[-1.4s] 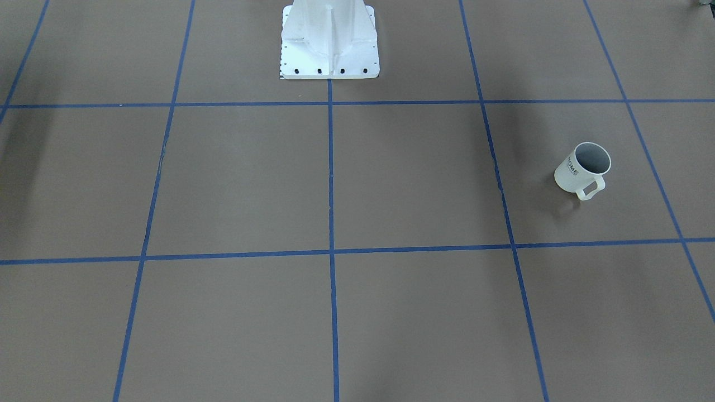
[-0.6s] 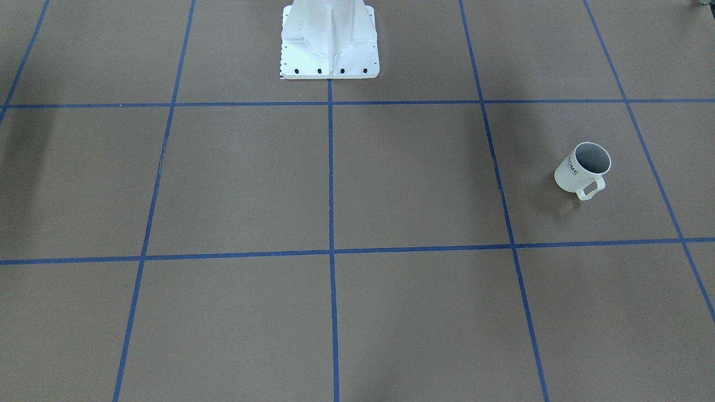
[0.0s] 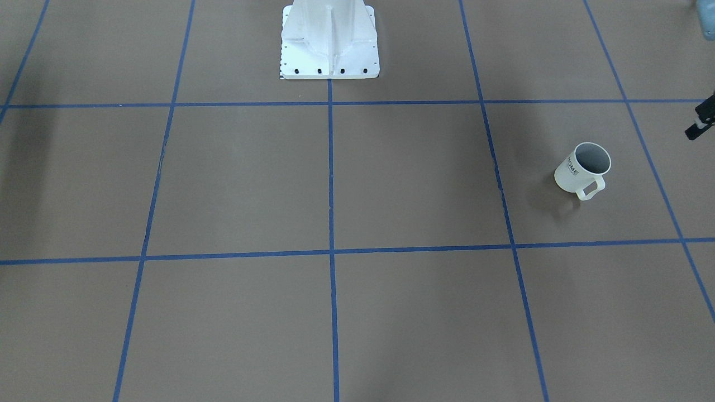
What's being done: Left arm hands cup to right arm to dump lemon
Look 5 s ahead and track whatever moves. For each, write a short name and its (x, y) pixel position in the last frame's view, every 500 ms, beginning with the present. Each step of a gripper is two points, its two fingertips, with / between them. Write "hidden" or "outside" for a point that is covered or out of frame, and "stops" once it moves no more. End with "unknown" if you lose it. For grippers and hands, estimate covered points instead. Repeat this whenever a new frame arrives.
white HOME mug: (582, 170) (582, 170) (582, 170) (582, 170) (582, 171) (580, 175) (573, 182) (538, 202) (482, 218) (434, 211) (398, 197)
robot's left gripper: outside/(690, 138) (663, 143)/(627, 143) (639, 151)/(603, 152) (627, 161)/(594, 162) (613, 165)/(589, 165) (597, 170)/(595, 170) (603, 175)/(601, 175) (566, 191)/(565, 191) (501, 212)/(500, 213) (439, 198)/(438, 199) (398, 179)/(397, 180)
robot's right gripper: outside outside outside outside outside outside outside (22, 183)/outside (189, 190)/(137, 219) (295, 155)/(253, 184) (321, 138)/(284, 167)

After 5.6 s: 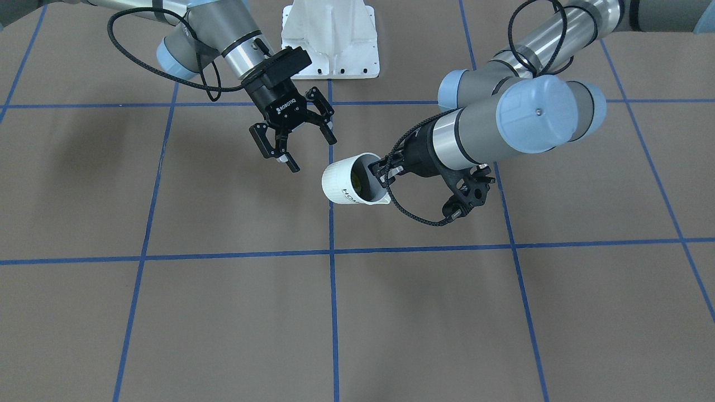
white HOME mug: (354, 180) (344, 172) (334, 165) (324, 157) (322, 155) (321, 154) (310, 162) (291, 175) (220, 186) (113, 184) (28, 182)
yellow-green lemon slices: hidden hidden hidden (322, 157) (320, 156) (318, 155) (307, 164) (287, 176) (218, 187) (114, 185) (30, 184)
robot's left gripper: (373, 168)/(372, 169) (358, 158)/(357, 159) (347, 150)/(346, 151) (342, 145)/(341, 146) (339, 143)/(337, 144) (342, 139)/(331, 145) (356, 135)/(322, 151) (381, 155)/(346, 174) (409, 181)/(375, 200) (431, 201)/(397, 219) (439, 211)/(405, 227)
robot's right gripper: (334, 144)/(300, 169) (335, 146)/(300, 171) (335, 147)/(301, 172) (334, 148)/(300, 173) (333, 151)/(299, 176) (334, 153)/(302, 176) (332, 156)/(301, 178) (302, 178)/(265, 198) (196, 205)/(147, 220) (70, 187)/(13, 196) outside

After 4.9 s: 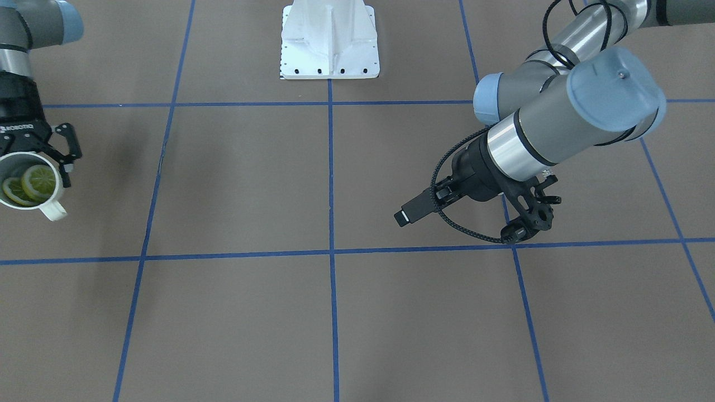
robot's left gripper: (438, 210)/(404, 226) (439, 212)/(405, 226) (441, 213)/(406, 227) (442, 214)/(408, 228) (440, 211)/(404, 224) (441, 215)/(400, 215) (458, 225)/(414, 218) (464, 229)/(419, 215) stops
robot's right gripper: (9, 159)/outside outside outside outside outside outside outside outside outside outside outside

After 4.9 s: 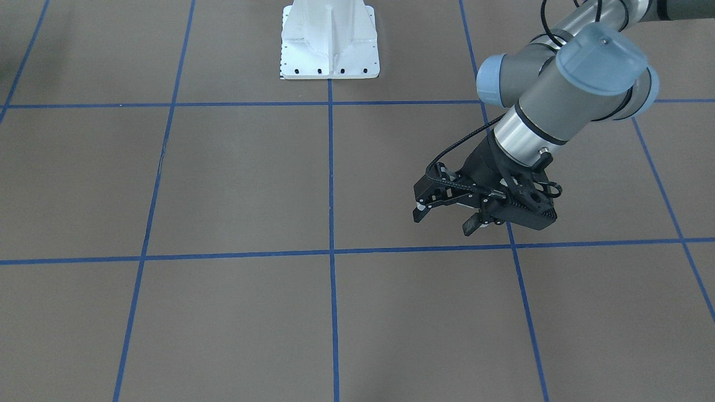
robot's left gripper: (462, 231)/(417, 218) (458, 233)/(412, 221) (460, 233)/(413, 221) (460, 233)/(414, 221) (461, 234)/(415, 221) (463, 234)/(417, 222) (470, 234)/(425, 223) (479, 233)/(436, 224) (481, 232)/(438, 223) (474, 226)/(432, 217) (450, 214)/(407, 211)
robot's right gripper: outside outside outside outside outside outside outside outside outside (55, 275)/outside (215, 242)/(161, 244)

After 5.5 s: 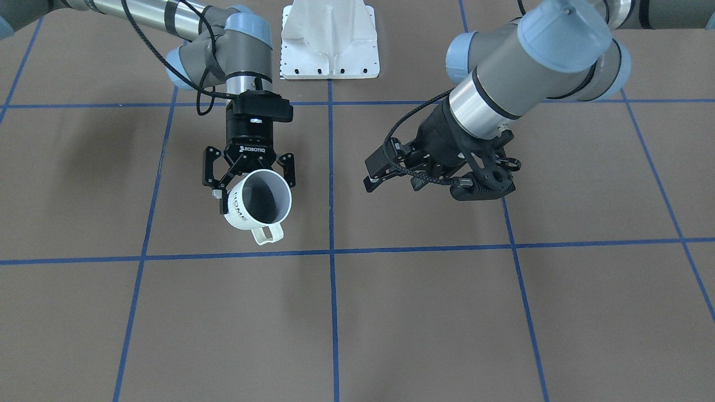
white HOME mug: (258, 203) (275, 191) (286, 183) (287, 182) (288, 181) (289, 182) (290, 183) (292, 184) (336, 219) (380, 253) (446, 254)
robot's left gripper: (413, 188)/(370, 188) (373, 172)/(328, 173) (356, 179)/(312, 183) (343, 176)/(303, 178) (333, 173)/(302, 175) (324, 173)/(307, 174) (319, 177)/(314, 177) (323, 181)/(318, 181) (353, 207)/(350, 208) (413, 251)/(410, 252) (481, 274)/(479, 275)
robot's right gripper: (273, 214)/(225, 213) (297, 202)/(252, 199) (302, 195)/(257, 191) (304, 194)/(259, 190) (305, 193)/(260, 190) (305, 193)/(260, 190) (306, 193)/(258, 188) (304, 193)/(255, 189) (303, 193)/(255, 189) (303, 188)/(250, 190) (265, 208)/(207, 221)

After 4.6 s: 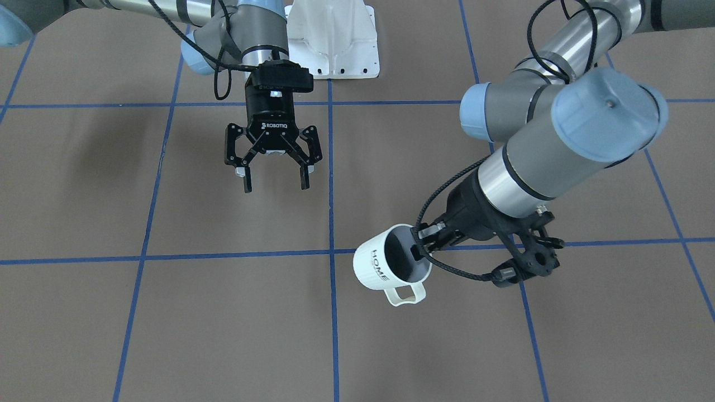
white HOME mug: (391, 261) (464, 251) (536, 241) (588, 217) (604, 189) (600, 179) (596, 168) stops
robot's left gripper: (430, 258)/(427, 259) (497, 277)/(495, 278) (569, 260)/(566, 260) (617, 212)/(614, 212) (624, 177)/(622, 177) (620, 167)/(618, 166) (619, 167)/(616, 167) (632, 169)/(602, 165) (699, 184)/(652, 174) outside outside
robot's right gripper: (298, 191)/(244, 195) (246, 214)/(187, 230) (137, 212)/(80, 232) (54, 190)/(2, 202) (22, 157)/outside outside outside outside outside outside outside

